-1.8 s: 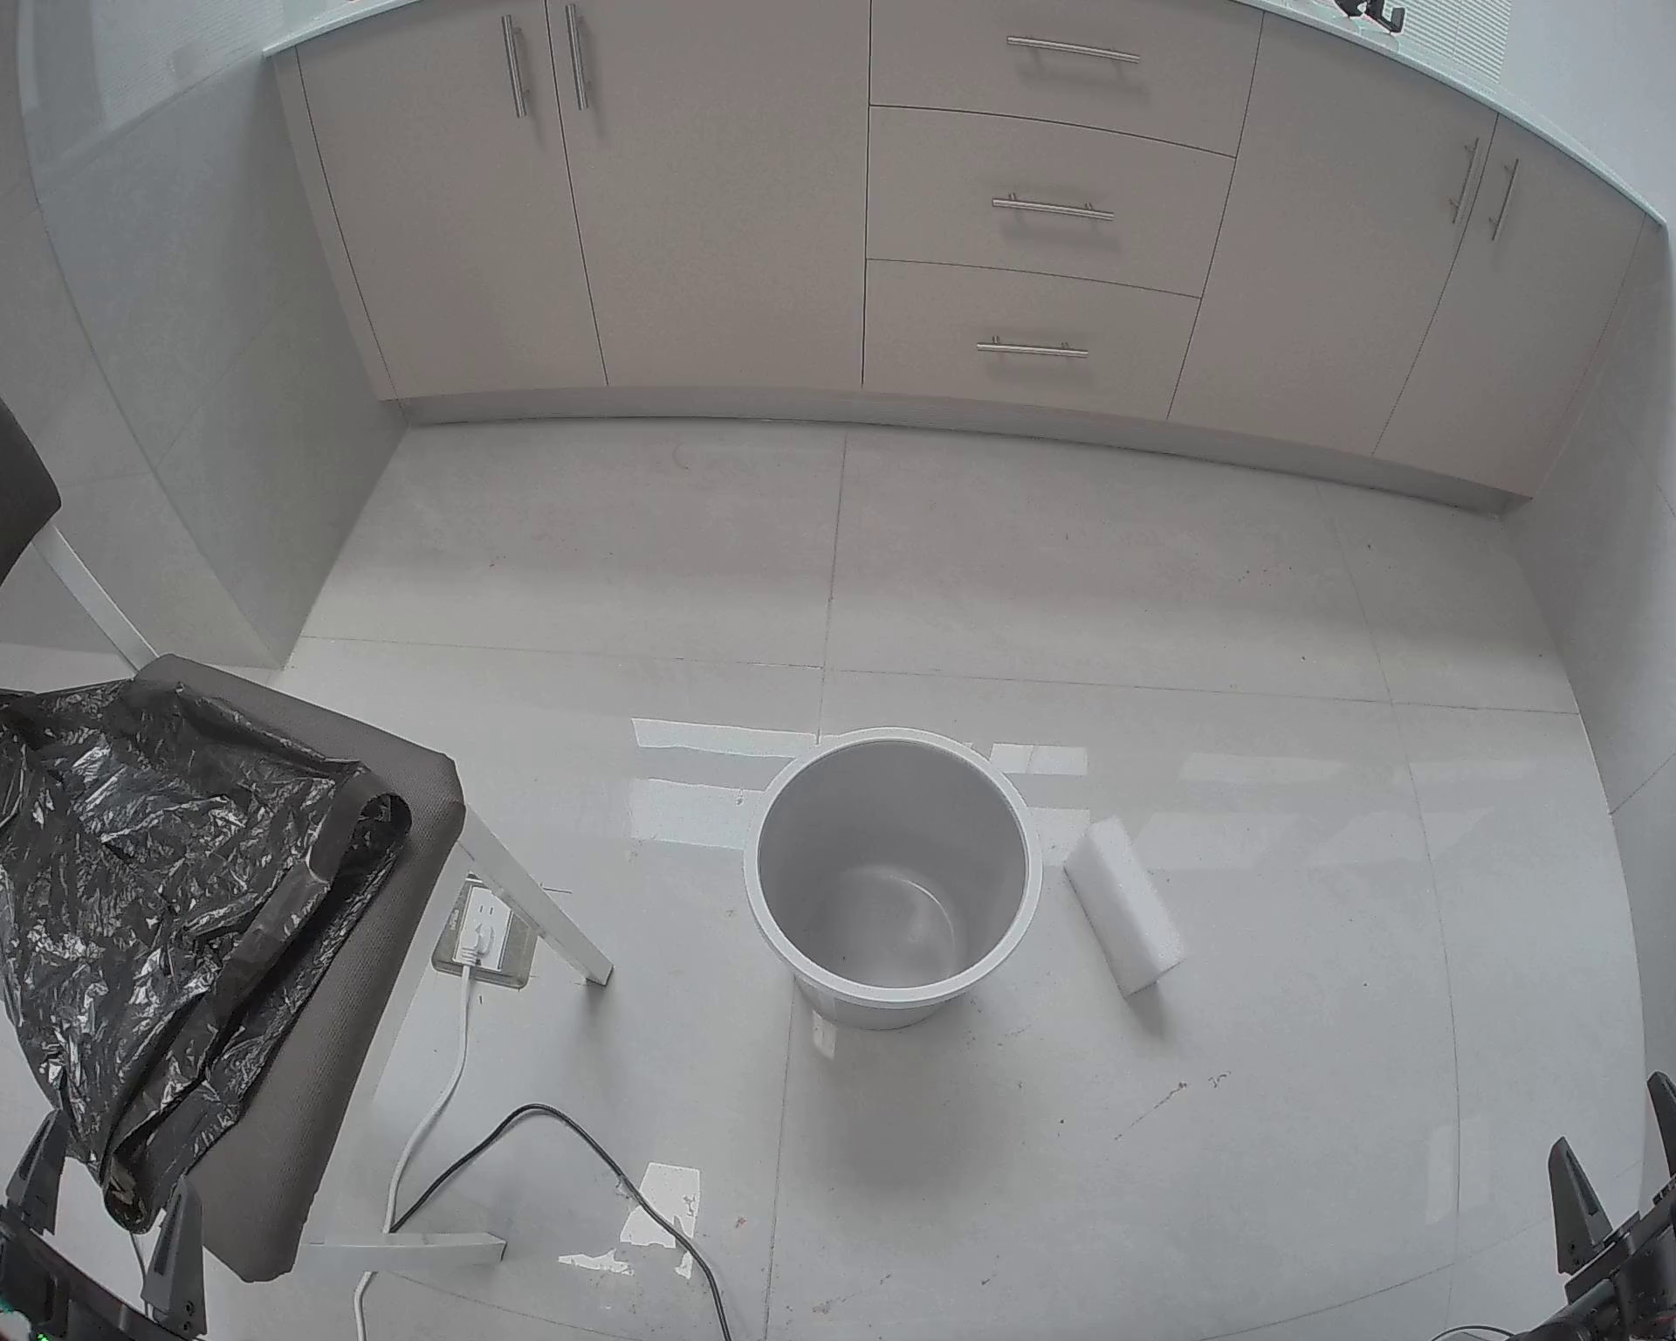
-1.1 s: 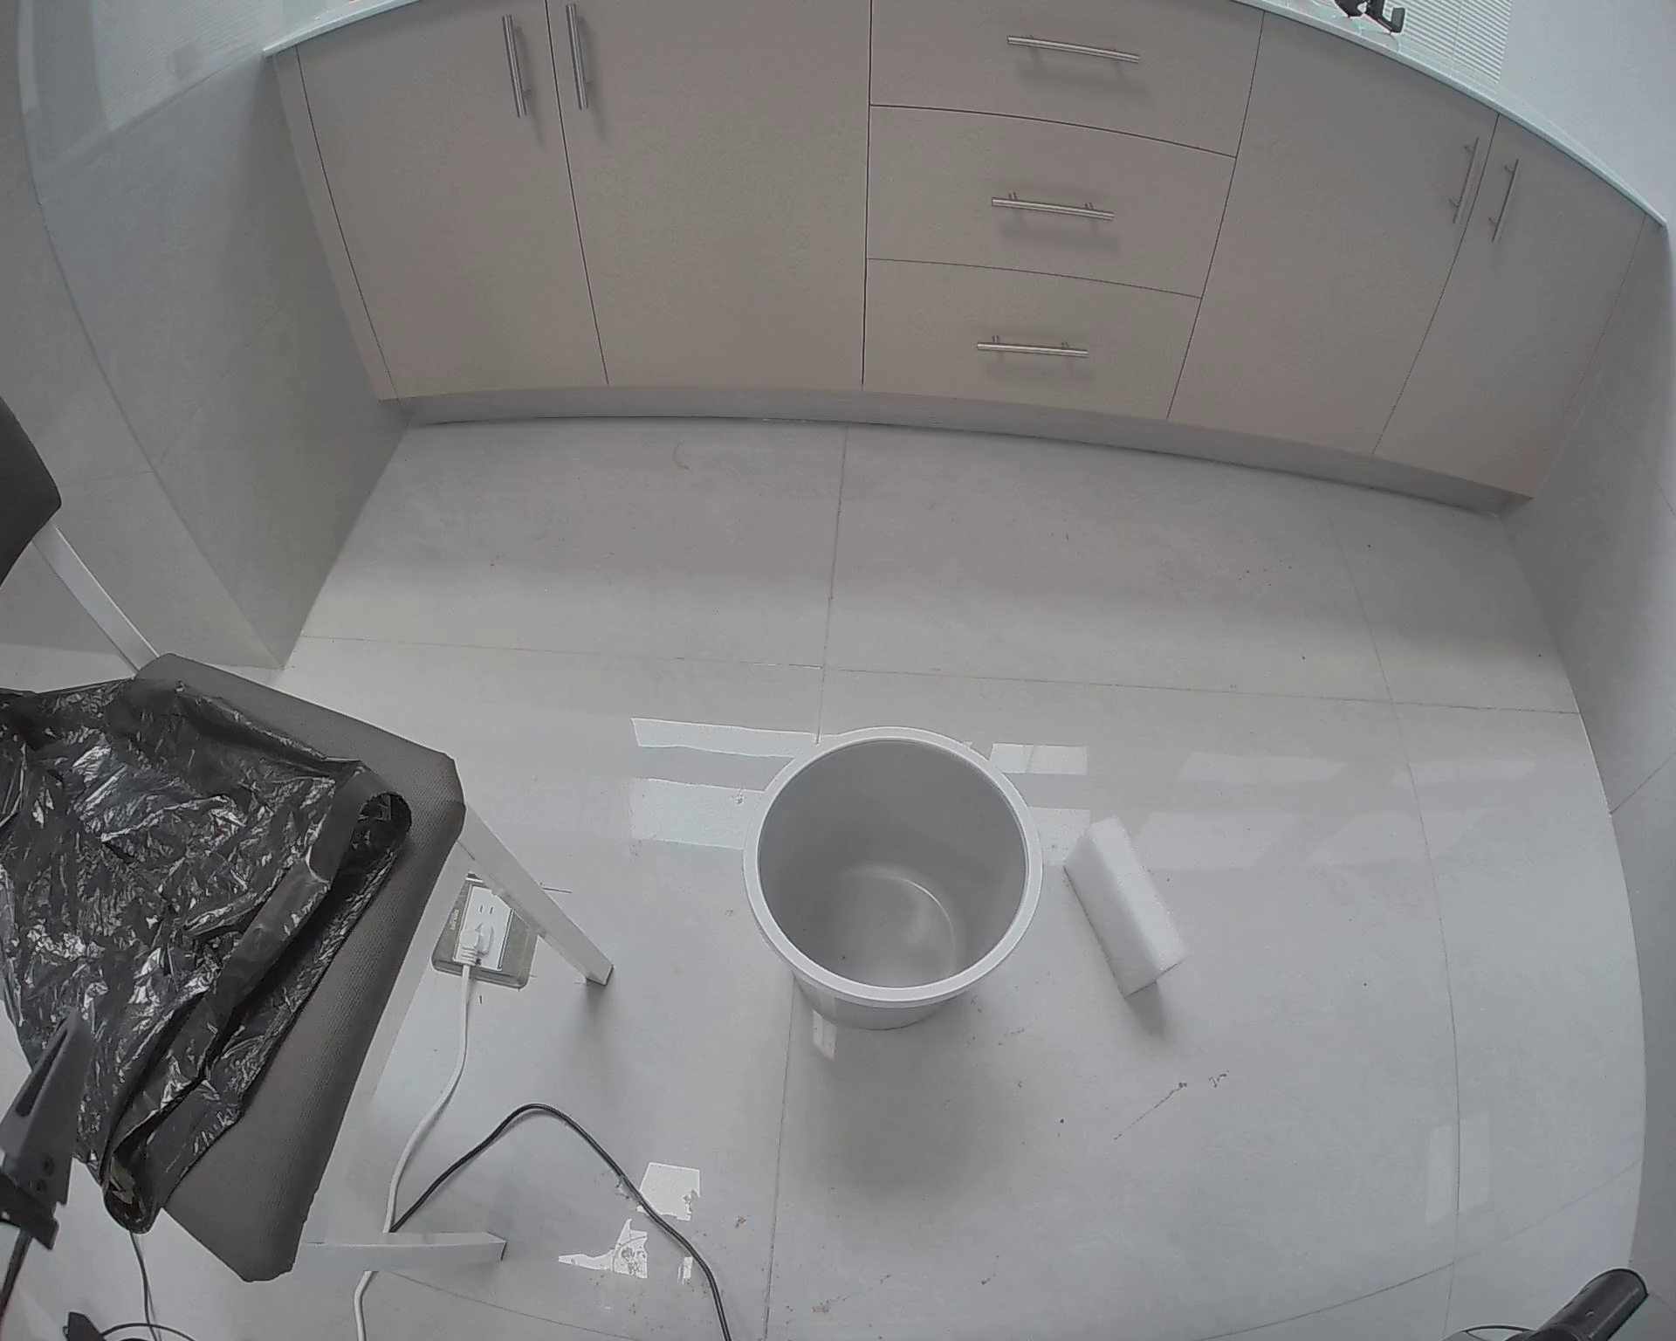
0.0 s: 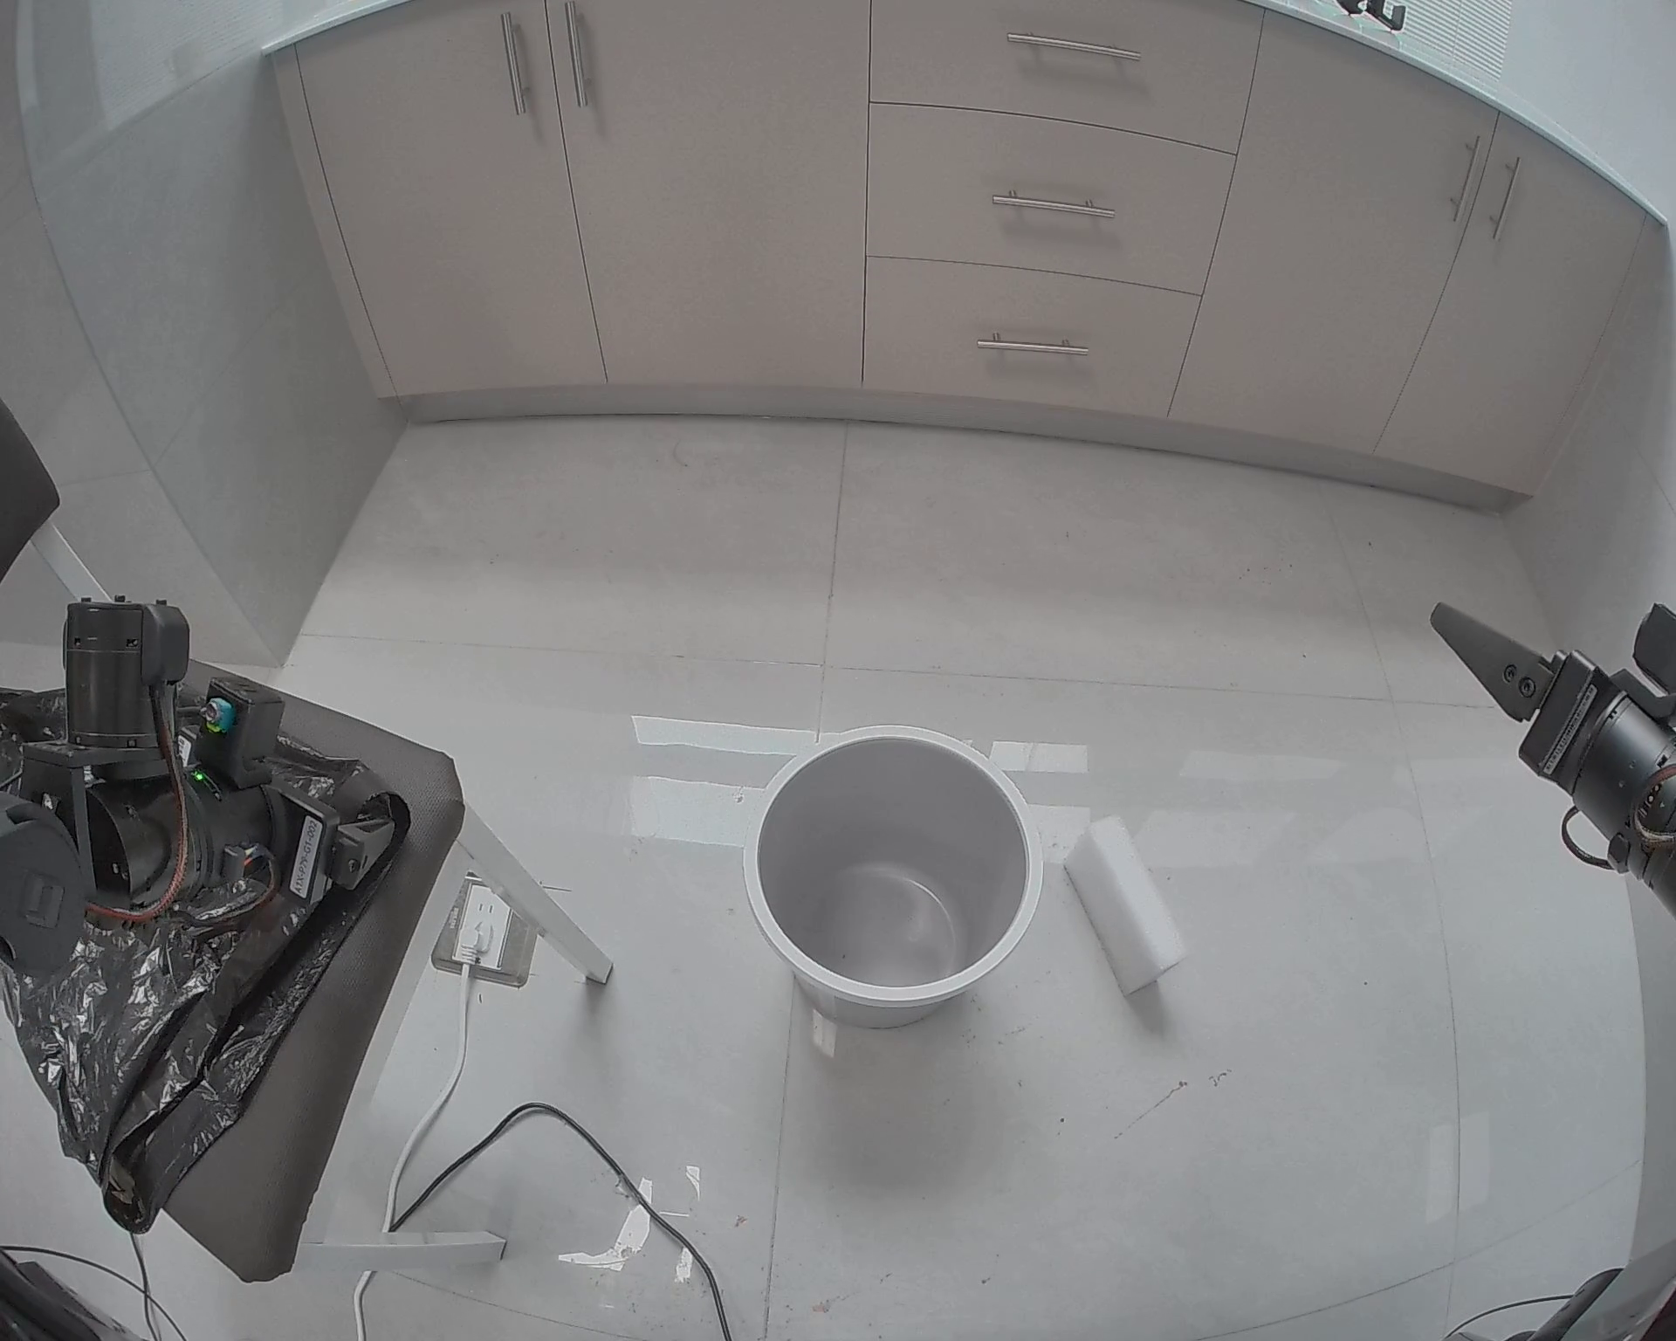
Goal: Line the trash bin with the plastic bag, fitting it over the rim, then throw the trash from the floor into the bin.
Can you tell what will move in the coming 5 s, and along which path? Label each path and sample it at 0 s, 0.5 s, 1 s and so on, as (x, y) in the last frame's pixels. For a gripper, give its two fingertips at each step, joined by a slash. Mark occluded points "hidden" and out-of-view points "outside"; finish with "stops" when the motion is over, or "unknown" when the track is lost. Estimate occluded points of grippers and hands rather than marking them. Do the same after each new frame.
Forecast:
black plastic trash bag: (173, 922) (163, 922) (206, 868) (327, 732) (449, 596) (615, 566) (732, 666) (758, 737) (759, 760) (789, 719) (828, 694)
robot's left gripper: (262, 767)/(382, 835) (264, 757)/(367, 812) (316, 712)/(322, 714) (407, 465)/(413, 462) (525, 281)/(531, 276) (699, 307)/(704, 300) (756, 423)/(761, 416) (776, 589)/(782, 583) (759, 585)/(765, 578) (822, 491)/(829, 482) (871, 445)/(879, 435)
robot's right gripper: (1444, 614)/(1517, 663) (1433, 625)/(1509, 672) (1436, 622)/(1511, 670) (1436, 605)/(1503, 667) (1284, 625)/(1386, 658) (1018, 700)/(1166, 682) (922, 808)/(1074, 767) (878, 860)/(1026, 814) (875, 863)/(1027, 815) (821, 948)/(980, 883) (807, 984)/(962, 918)

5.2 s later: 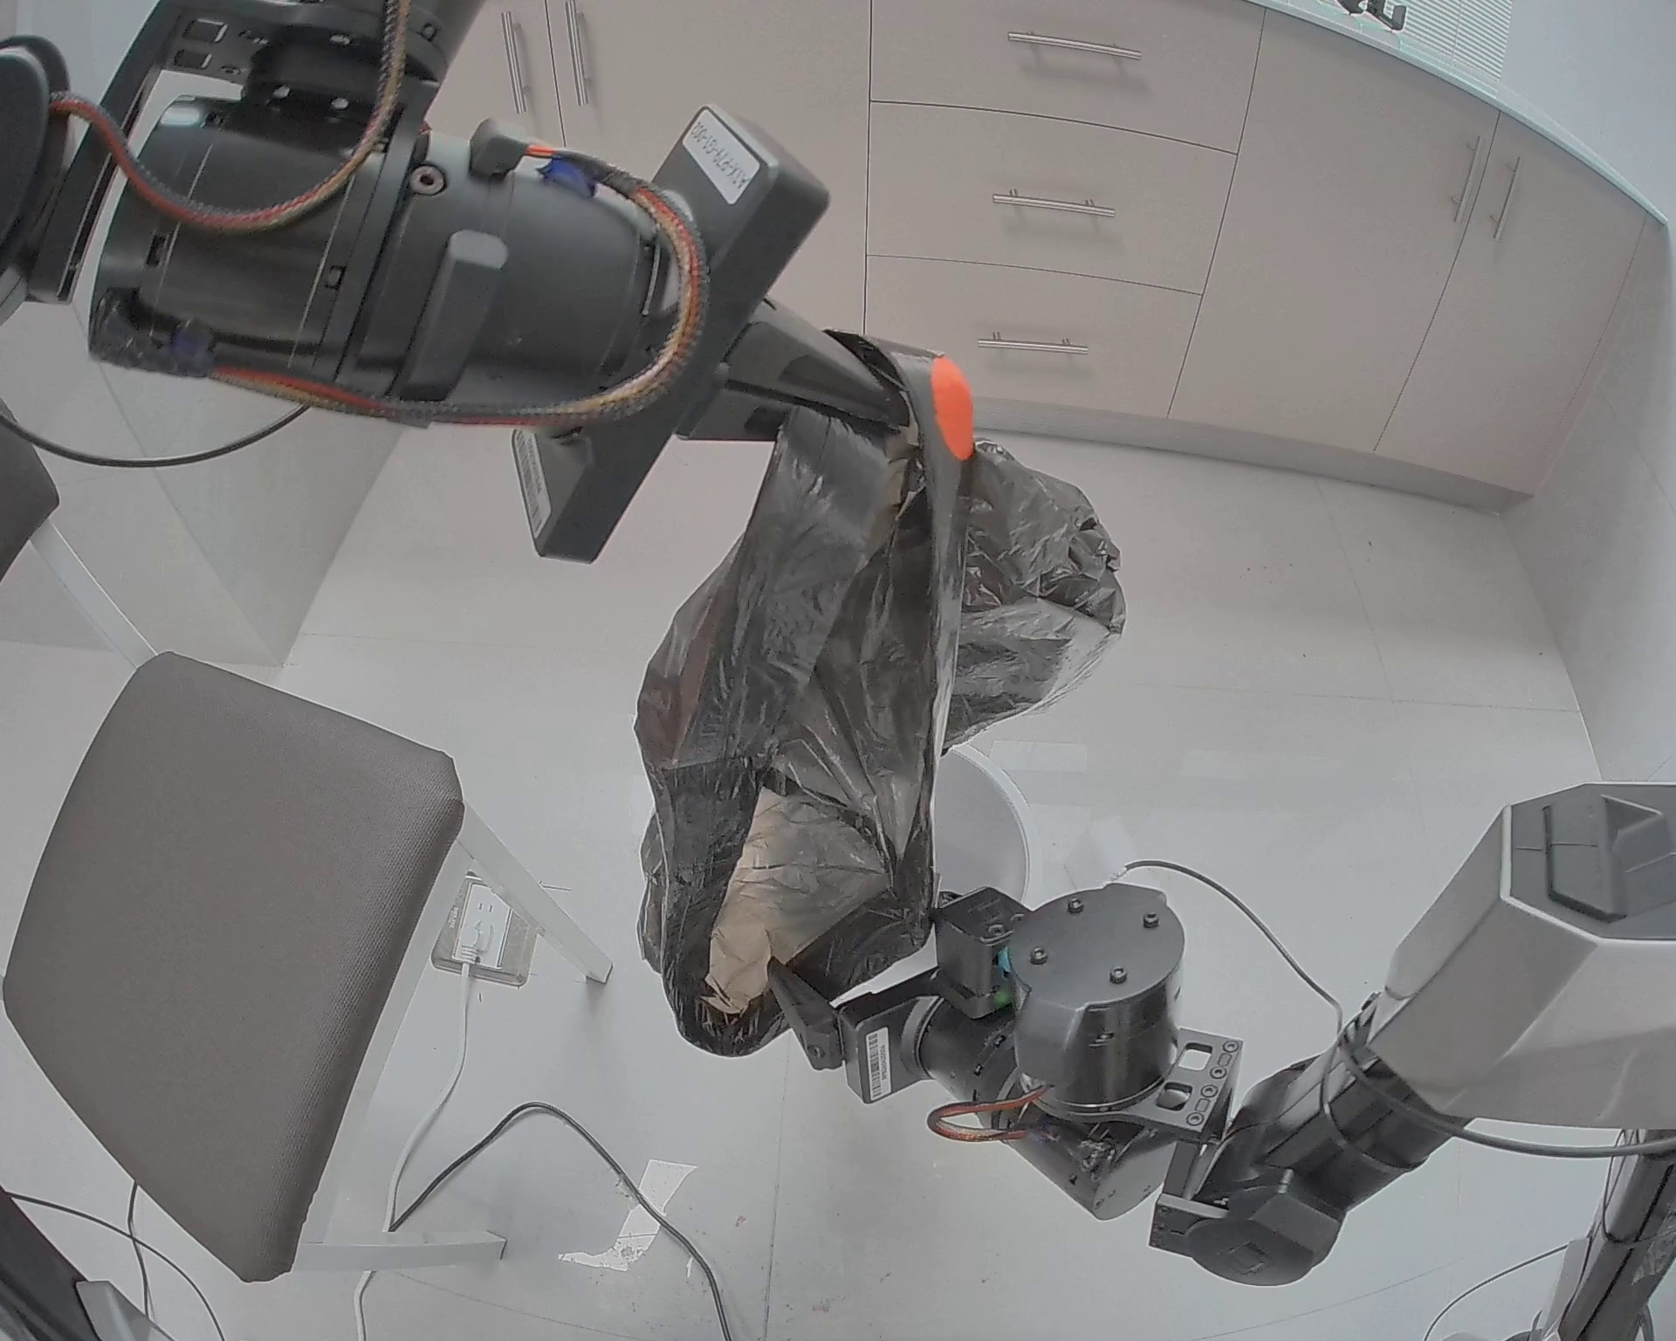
black plastic trash bag: (838, 686) (852, 669) (858, 672) (859, 724) (859, 787) (853, 890) (860, 911) (877, 894) (888, 842) (880, 805) (876, 822)
robot's left gripper: (893, 436)/(902, 425) (915, 427)/(924, 415) (916, 426)/(925, 414) (916, 425)/(926, 414) (849, 455)/(857, 445) (714, 668)/(720, 661) (713, 722)/(719, 716) (726, 783)/(732, 777) (754, 798)/(759, 792) (713, 770)/(717, 764) (708, 813)/(713, 808)
robot's right gripper: (786, 960)/(943, 899) (747, 987)/(900, 928) (729, 953)/(888, 908) (791, 955)/(818, 947) (868, 1057)/(874, 1053) (976, 1163)/(982, 1158) (1010, 1039)/(1015, 1036) (1018, 895)/(1024, 894) (1027, 793)/(1033, 792) (1035, 745)/(1041, 745) (1032, 762)/(1038, 761)

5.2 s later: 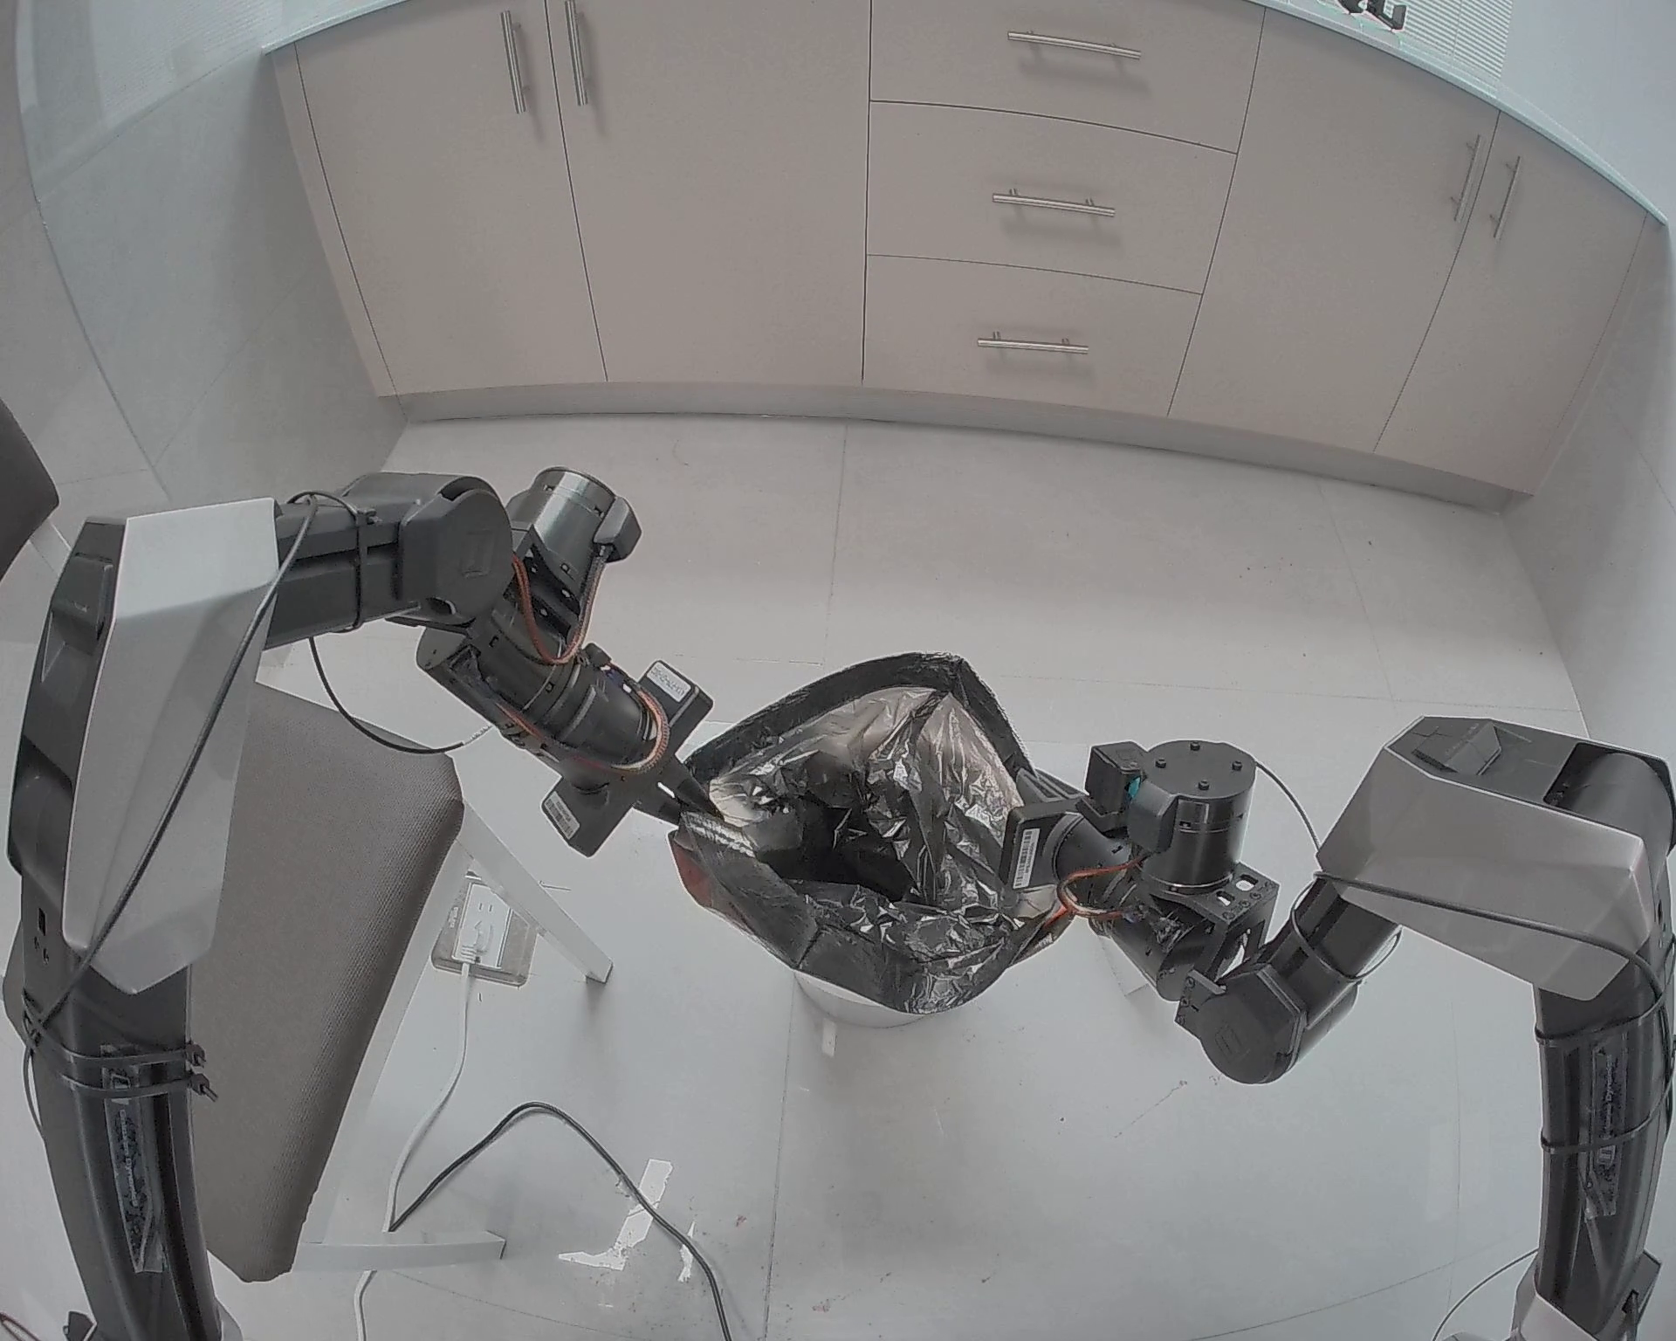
black plastic trash bag: (875, 833) (872, 865) (874, 887) (877, 899) (879, 907) (887, 903) (900, 897) (909, 886) stops
robot's left gripper: (712, 836)/(717, 830) (714, 884)/(719, 879) (701, 923)/(705, 918) (710, 932)/(715, 927) (700, 959)/(705, 954) (726, 947)/(731, 942) (743, 942)/(747, 938) (755, 938)/(759, 934) (753, 926)/(757, 922) (752, 905)/(756, 902) (746, 882)/(750, 878)
robot's right gripper: (1028, 778)/(1033, 777) (1028, 824)/(1034, 824) (1040, 849)/(1045, 848) (1044, 871)/(1050, 870) (1052, 873)/(1057, 872) (1064, 862)/(1069, 861) (1067, 841)/(1072, 841) (1075, 814)/(1080, 814) (1058, 815)/(1091, 812) (1019, 779)/(1135, 769) (1004, 736)/(1118, 722)

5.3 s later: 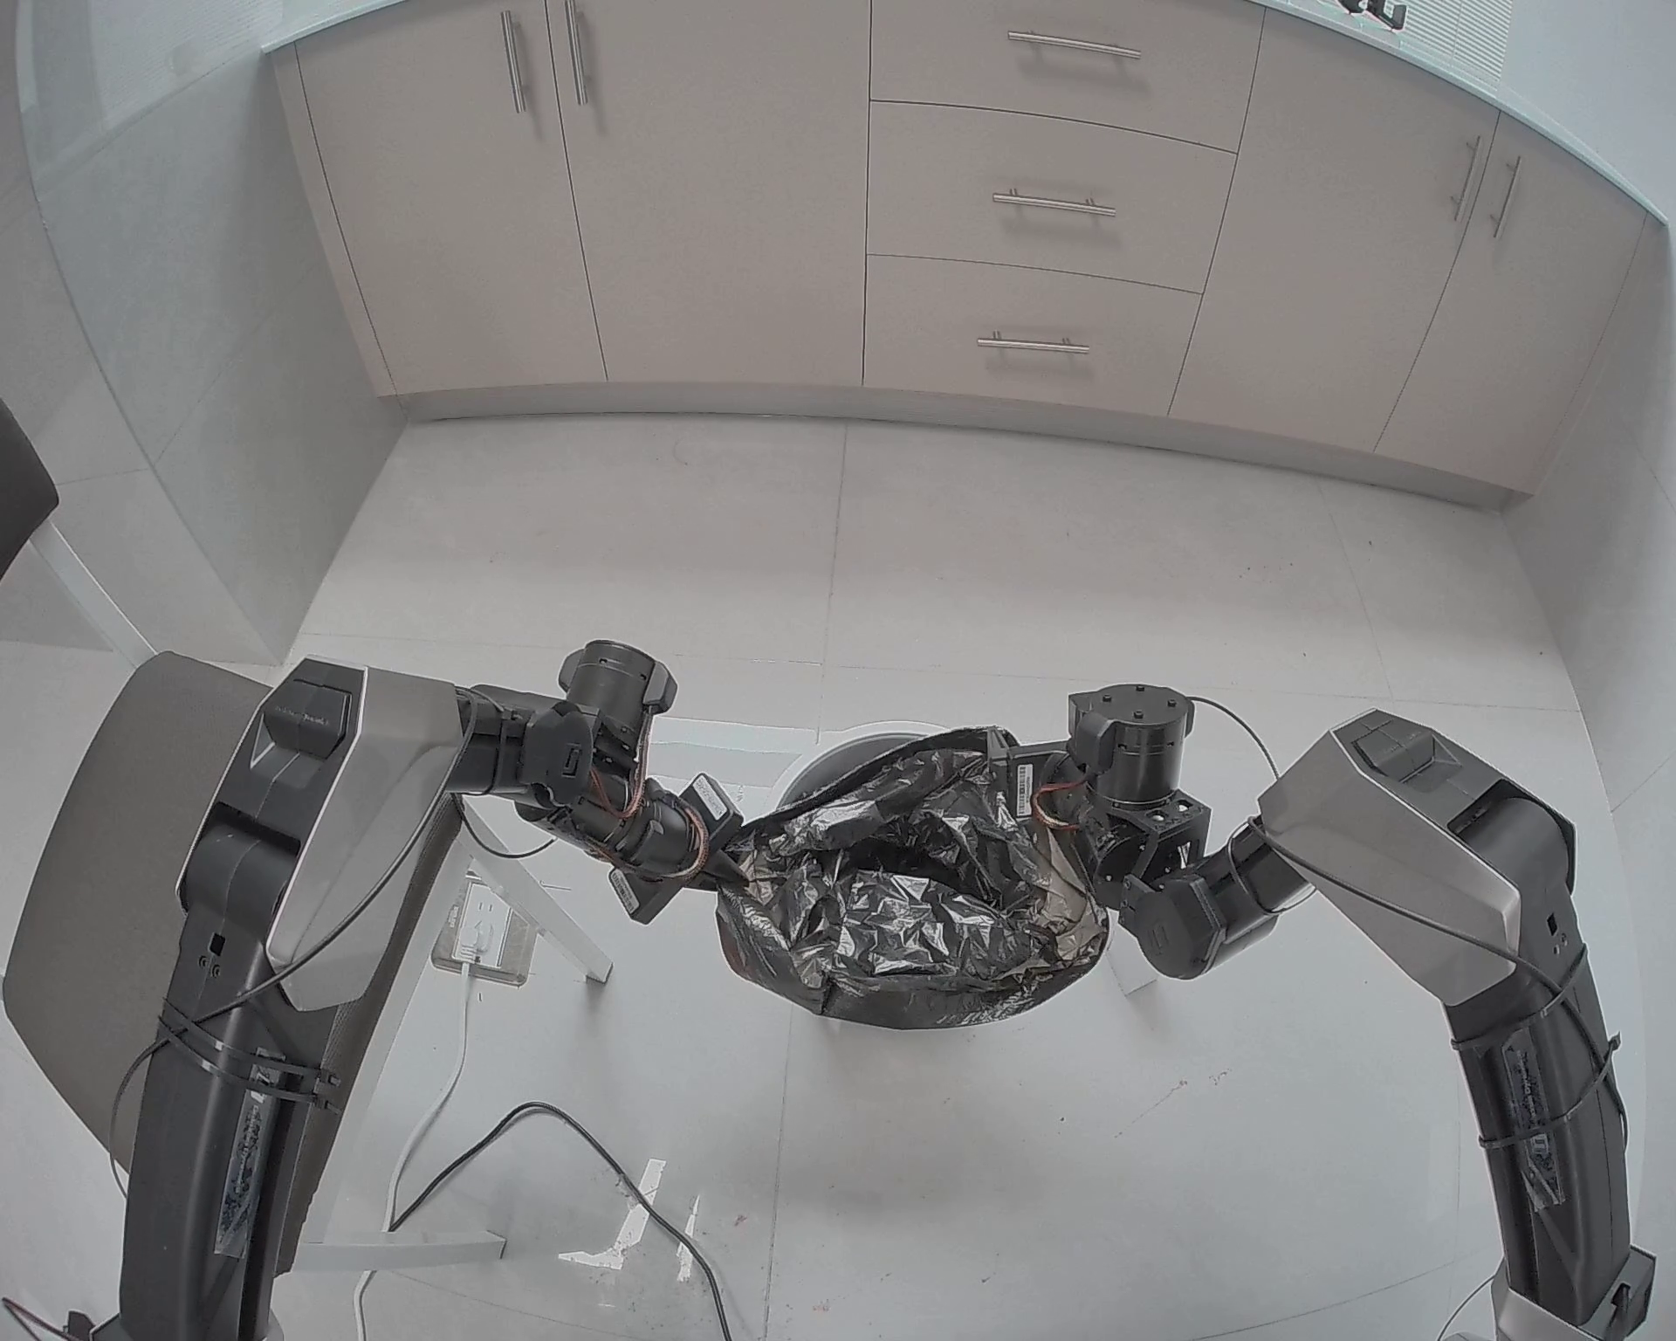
robot's left gripper: (740, 893)/(744, 889) (746, 889)/(750, 885) (764, 876)/(768, 872) (788, 861)/(792, 857) stops
robot's right gripper: (1003, 732)/(1116, 719) (1008, 706)/(1118, 697) (1004, 714)/(1114, 704) (1007, 715)/(1117, 705) (1019, 693)/(1127, 686) (1024, 684)/(1133, 680) (1019, 725)/(1127, 705) (1018, 718)/(1126, 696) (998, 756)/(1105, 730) (1012, 735)/(1117, 715) (1017, 726)/(1122, 710)

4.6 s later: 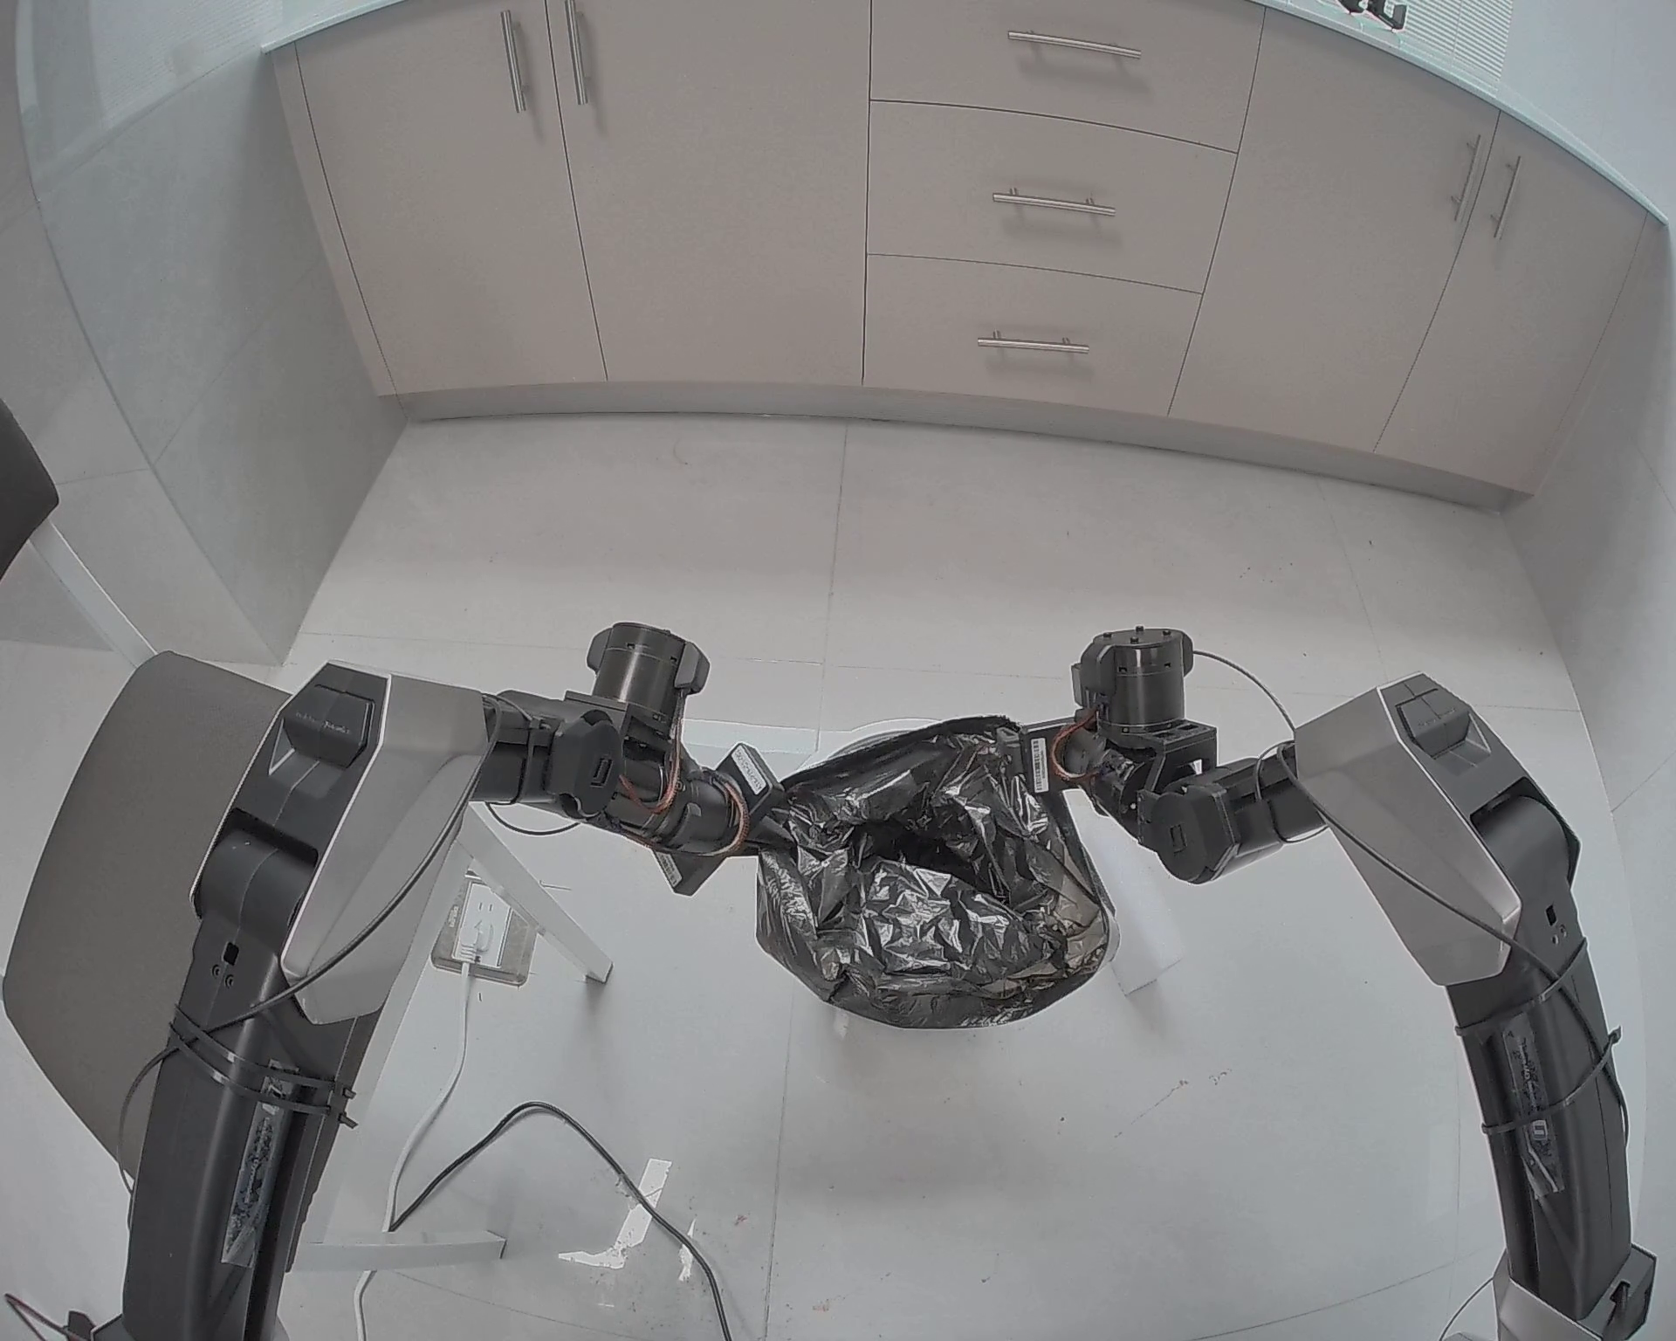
robot's left gripper: (785, 853)/(788, 850) (784, 849)/(788, 845) (783, 855)/(786, 851) (779, 844)/(783, 840) (794, 853)/(798, 849) (742, 842)/(747, 842) (779, 875)/(785, 875) (739, 875)/(813, 880) (763, 841)/(882, 860) (784, 815)/(898, 840) (720, 794)/(837, 822)
robot's right gripper: (1012, 734)/(1117, 714) (1016, 729)/(1120, 713) (1014, 728)/(1117, 715) (1020, 721)/(1124, 710) (1018, 700)/(1123, 691) (1018, 686)/(1125, 678) stops

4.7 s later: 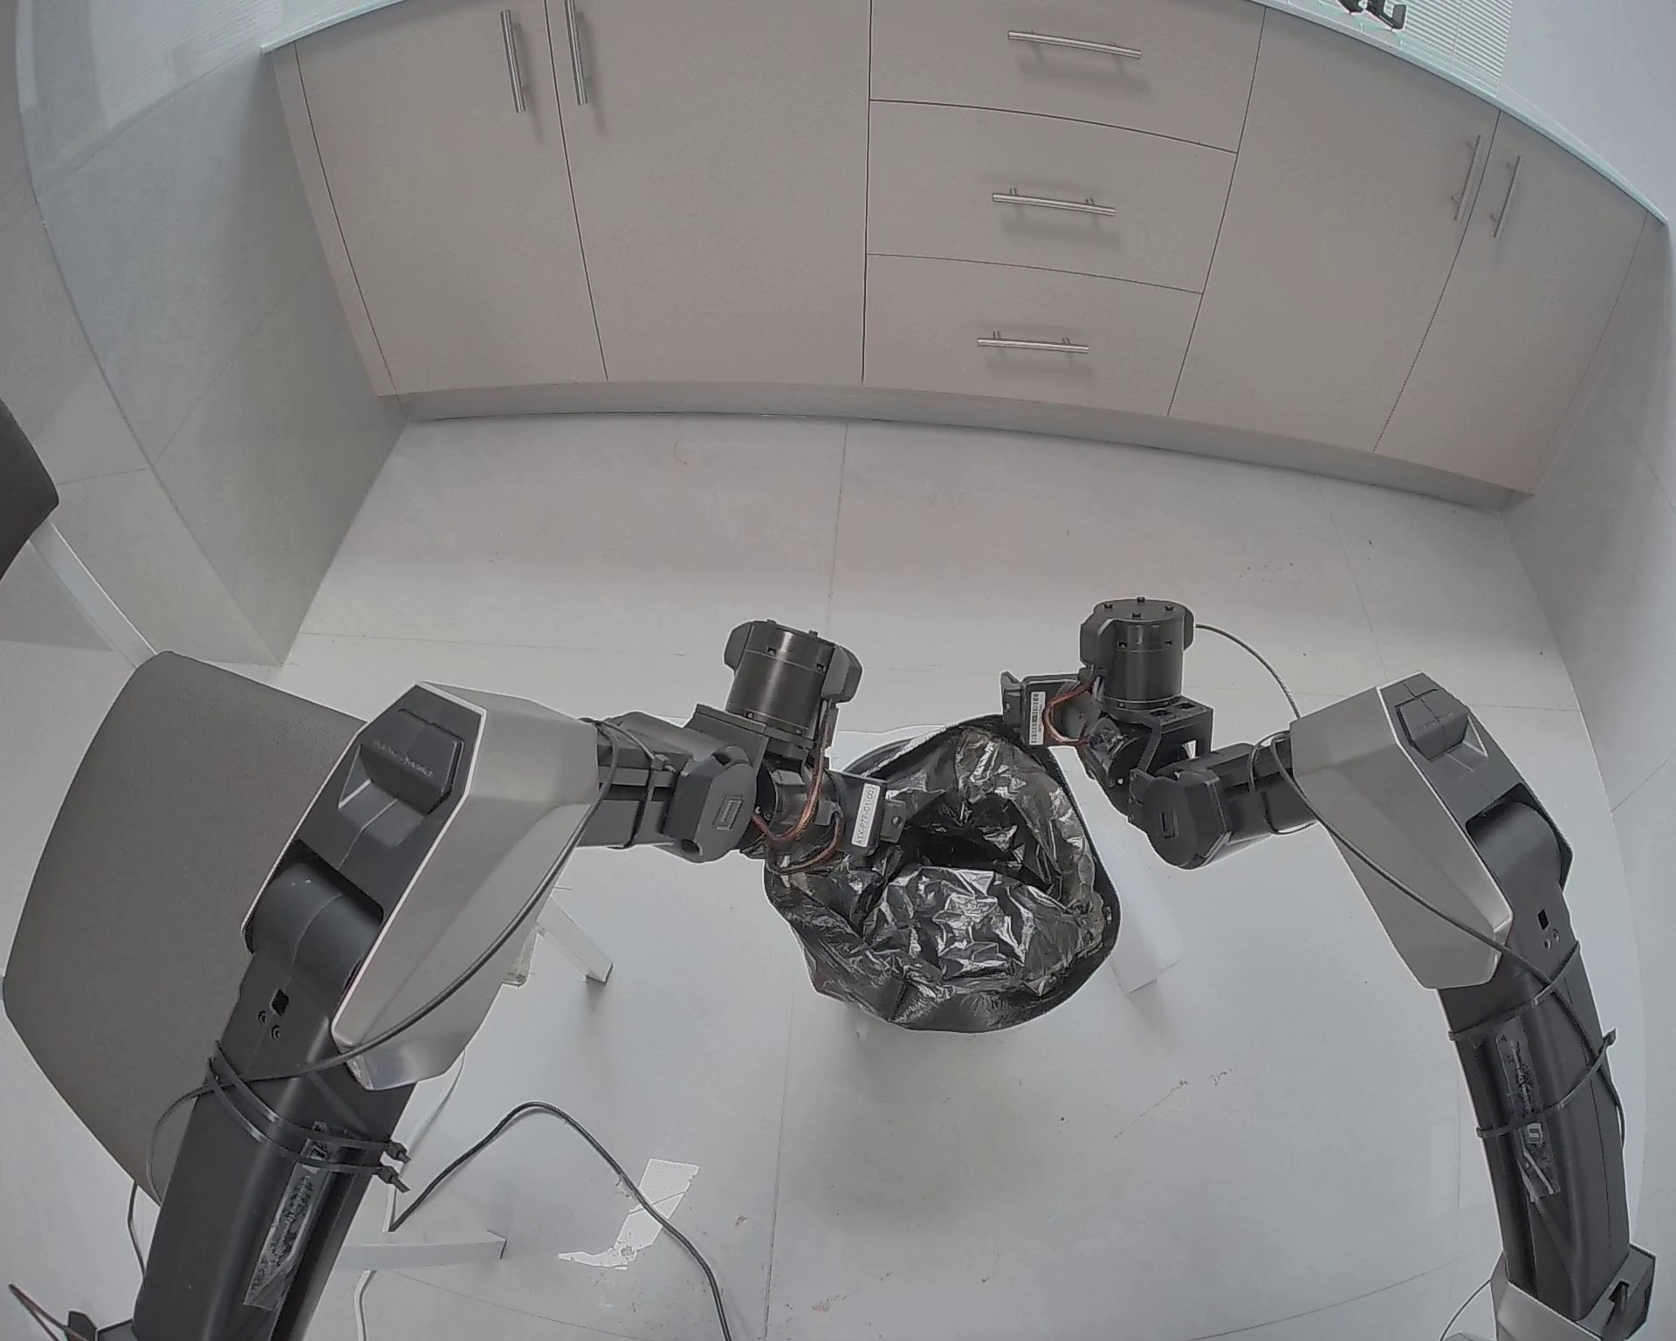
black plastic trash bag: (945, 877) (945, 877) (945, 877) (947, 919) (948, 933) (948, 930) (948, 927) stops
robot's left gripper: (779, 798)/(894, 824) (675, 755)/(793, 782) (692, 729)/(814, 752) (697, 723)/(818, 745) (742, 817)/(864, 834) (779, 847)/(897, 860) (778, 836)/(892, 846) (781, 824)/(894, 835) (780, 800)/(891, 823) (760, 769)/(868, 799) (760, 746)/(866, 785)

